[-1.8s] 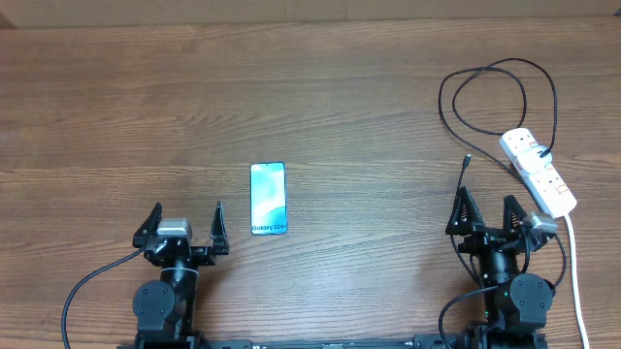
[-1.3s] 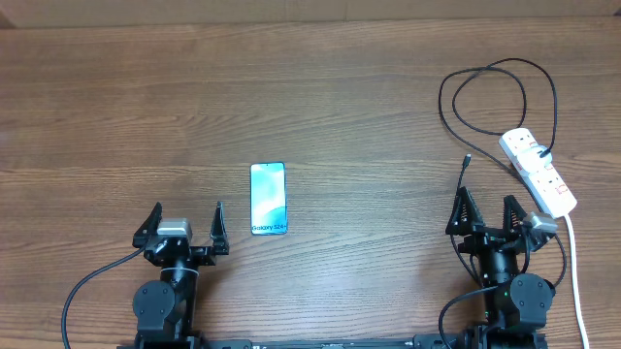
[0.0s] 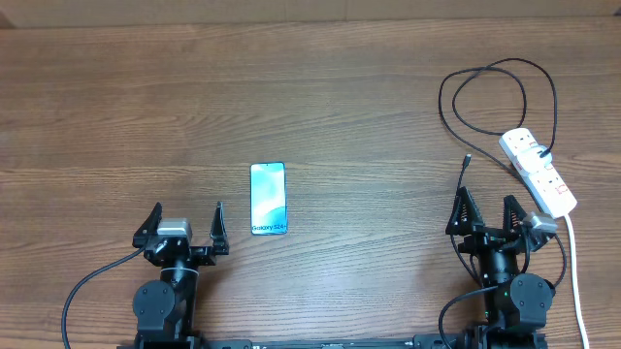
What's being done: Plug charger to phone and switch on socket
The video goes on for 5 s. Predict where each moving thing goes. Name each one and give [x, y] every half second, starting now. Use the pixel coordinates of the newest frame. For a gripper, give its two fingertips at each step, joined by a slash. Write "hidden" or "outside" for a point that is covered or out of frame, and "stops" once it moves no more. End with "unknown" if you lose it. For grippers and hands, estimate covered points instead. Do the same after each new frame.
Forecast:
robot's left gripper: [159, 205]/[211, 203] [158, 205]/[211, 203] [160, 204]/[213, 203] [153, 204]/[210, 204] [147, 189]/[209, 193] [169, 150]/[226, 146] [210, 155]/[266, 156] [238, 169]/[289, 173] [241, 189]/[288, 184] [236, 192]/[281, 185] [238, 193]/[282, 188]

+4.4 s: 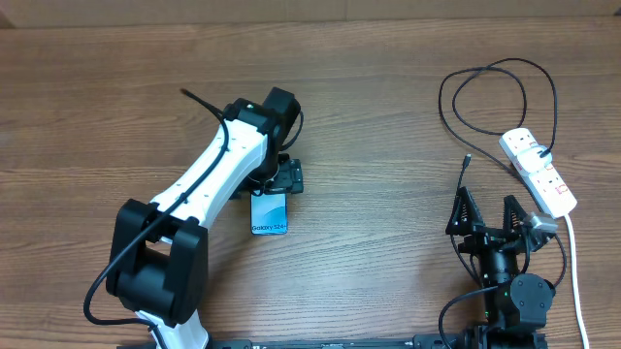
robot's left gripper: [238, 192]/[284, 186] [237, 194]/[281, 189] [240, 193]/[283, 187] [241, 192]/[284, 187] [241, 191]/[284, 185] [241, 196]/[283, 190] [242, 194]/[282, 191] [247, 193]/[279, 192] [249, 194]/[277, 192] [252, 200]/[279, 197] [265, 188]/[293, 184]

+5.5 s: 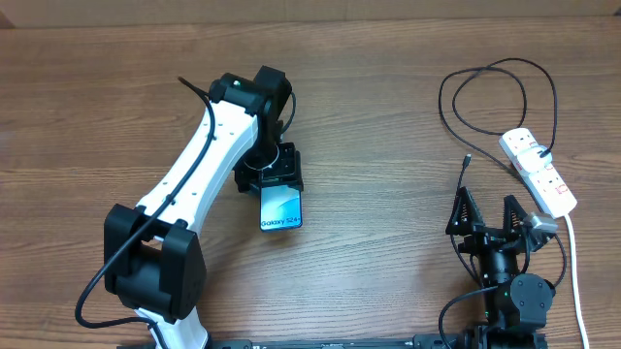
blue-screen Galaxy phone: [279, 190] [283, 191] [286, 185] [288, 178] [288, 175] [264, 168] [246, 172] [241, 174] [246, 171] [266, 167] [271, 161]
robot's left gripper: [262, 191]/[292, 186] [265, 194]/[295, 188] [268, 187]/[295, 173] [274, 184]/[298, 168] [275, 182]/[299, 165] [248, 167]/[275, 157] [225, 174]/[254, 166] [224, 176]/[253, 168] [231, 170]/[260, 162] [250, 170]/[278, 159] [255, 164]/[282, 152]
robot's right gripper: [464, 189]/[507, 196] [464, 189]/[507, 196] [464, 189]/[507, 196] [464, 189]/[507, 196] [464, 189]/[507, 196] [464, 189]/[507, 196] [463, 189]/[505, 196] [416, 216]/[435, 206] [419, 215]/[448, 220] [395, 212]/[431, 218] [329, 200]/[366, 203]

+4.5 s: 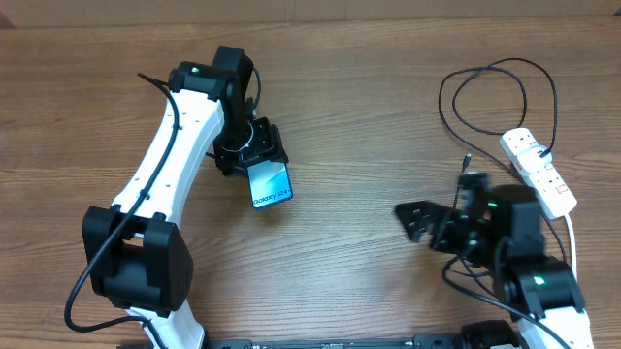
blue-screen Galaxy phone: [266, 167] [271, 161] [275, 148] [283, 139] [295, 142] [305, 144] [310, 143] [312, 147] [315, 156] [315, 169] [304, 178]
robot's left gripper: [250, 170]/[278, 159] [255, 164]/[282, 152] [261, 150]/[285, 132] [266, 143]/[287, 123] [278, 145]/[299, 124] [295, 149]/[316, 128] [297, 148]/[318, 127] [297, 148]/[318, 127] [301, 144]/[316, 129] [265, 158]/[303, 129] [217, 179]/[257, 155]
robot's right gripper: [395, 212]/[431, 218] [329, 200]/[366, 203] [314, 182]/[348, 185] [296, 166]/[326, 169] [295, 151]/[321, 155] [303, 146]/[316, 149] [308, 150]/[314, 151] [310, 152]/[314, 153] [312, 157]/[312, 157] [320, 177]/[320, 177] [301, 188]/[301, 188]

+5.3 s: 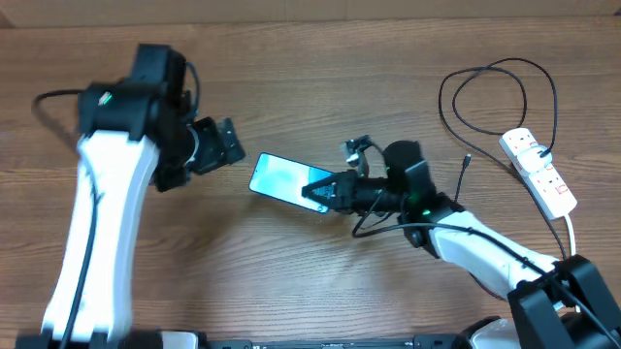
blue-screen Galaxy phone: [293, 183] [329, 216] [318, 212] [307, 207] [298, 207] [294, 205] [288, 213] [282, 219] stops
robot's left gripper: [188, 175]/[236, 154] [125, 216]/[187, 192] [139, 259]/[193, 232] [160, 257]/[205, 227] [232, 250]/[257, 218] [258, 241]/[269, 215] [258, 231]/[266, 209] [262, 226]/[267, 207] [264, 222]/[266, 204] [267, 217]/[270, 201] [277, 212]/[279, 204]
robot's right gripper: [306, 192]/[306, 192] [342, 225]/[342, 225] [381, 227]/[381, 227] [324, 211]/[324, 212] [308, 214]/[308, 214] [306, 216]/[306, 216] [301, 224]/[301, 224] [293, 229]/[293, 229] [290, 233]/[290, 233] stops

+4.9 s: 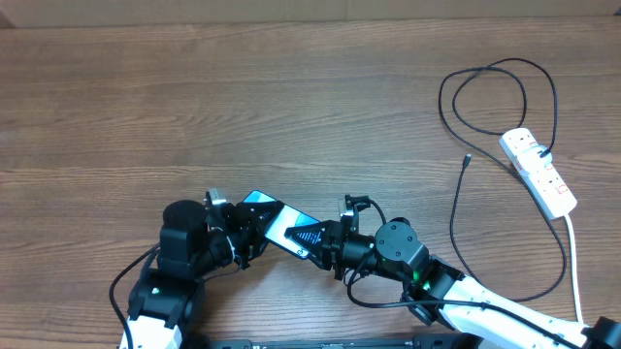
robot's right gripper: [288, 235]/[288, 235] [289, 231]/[289, 232] [289, 230]/[289, 230] [288, 230]/[289, 234] [287, 230]/[293, 248] [306, 211]/[328, 228] [399, 171]/[428, 194] [463, 149]/[496, 176] [453, 162]/[484, 178] [441, 158]/[458, 164] [417, 164]/[425, 165]

